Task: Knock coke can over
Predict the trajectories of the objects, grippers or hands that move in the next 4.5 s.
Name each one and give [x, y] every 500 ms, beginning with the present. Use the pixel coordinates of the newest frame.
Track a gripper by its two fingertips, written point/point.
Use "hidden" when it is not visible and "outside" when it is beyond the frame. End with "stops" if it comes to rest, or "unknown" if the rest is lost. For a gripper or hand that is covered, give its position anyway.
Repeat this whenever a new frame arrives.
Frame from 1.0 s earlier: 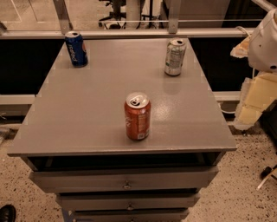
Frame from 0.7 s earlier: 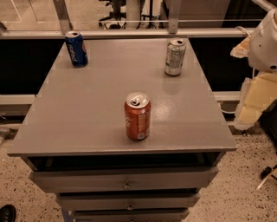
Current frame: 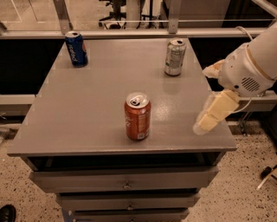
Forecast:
red coke can: [138, 116] [138, 116] [138, 116] [135, 115] [125, 110] [108, 100] [98, 97] [94, 97] [98, 95] [98, 95]
robot gripper: [197, 130]/[204, 72] [169, 131]/[179, 77] [140, 132]/[153, 81] [123, 129]/[137, 79] [106, 121]/[122, 71] [87, 116]/[104, 69] [79, 116]/[97, 72] [80, 118]/[97, 75] [87, 117]/[104, 76] [89, 116]/[105, 75]

